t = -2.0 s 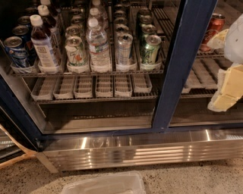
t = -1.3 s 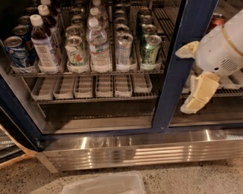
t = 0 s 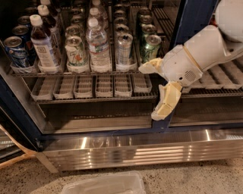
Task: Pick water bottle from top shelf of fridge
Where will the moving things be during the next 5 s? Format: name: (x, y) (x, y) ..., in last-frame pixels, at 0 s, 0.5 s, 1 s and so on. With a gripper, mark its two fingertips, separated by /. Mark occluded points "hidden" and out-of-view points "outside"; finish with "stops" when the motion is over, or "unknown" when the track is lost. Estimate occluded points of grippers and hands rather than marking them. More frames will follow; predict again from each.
robot gripper with yellow fingers: (139, 69)/(153, 117) (123, 68)/(125, 121) (106, 67)/(97, 125) (95, 62)/(76, 124) (97, 57)/(73, 118) (104, 53)/(72, 111) (120, 41)/(79, 97) (124, 33)/(83, 82) (122, 31)/(85, 75) (121, 29)/(83, 75) (114, 18)/(79, 70)

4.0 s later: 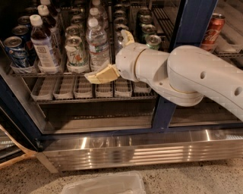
robot gripper with yellow fingers: (122, 31)/(85, 75) (121, 29)/(83, 75) (114, 18)/(79, 70) (106, 7)/(76, 65) (105, 8)/(77, 66) (99, 16)/(76, 71) (96, 18)/(76, 67) (93, 22)/(76, 63) (98, 24)/(80, 67) (112, 29)/(91, 71) (123, 31)/(99, 73)

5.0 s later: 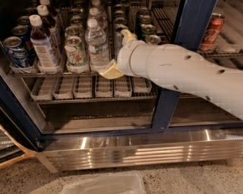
robot gripper with yellow fingers: (123, 31)/(99, 73) (121, 26)/(95, 68) (117, 14)/(87, 60) (110, 6)/(80, 53) (103, 12)/(78, 51) (106, 19)/(82, 56) (109, 26)/(85, 62) (110, 25)/(85, 61) (101, 23)/(77, 60) (100, 27)/(79, 56) (98, 30)/(81, 53)

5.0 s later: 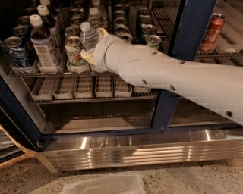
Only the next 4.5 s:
clear plastic water bottle: (93, 47) (86, 40) (79, 33) (77, 28) (83, 26) (95, 35) (110, 57) (117, 68) (106, 77) (97, 90)
white 7up can: (76, 53) (74, 53) stops
clear plastic water bottle: (98, 34) (99, 36) (99, 39) (99, 41) (99, 43) stops
robot gripper with yellow fingers: (98, 30)/(81, 53) (89, 22)/(73, 43) (81, 14)/(65, 32) (77, 7)/(61, 24) (82, 3)/(66, 19) (96, 13)/(79, 30) (114, 35)/(97, 55) (119, 45)/(105, 67) (108, 53)/(93, 80) (100, 65)/(82, 95)

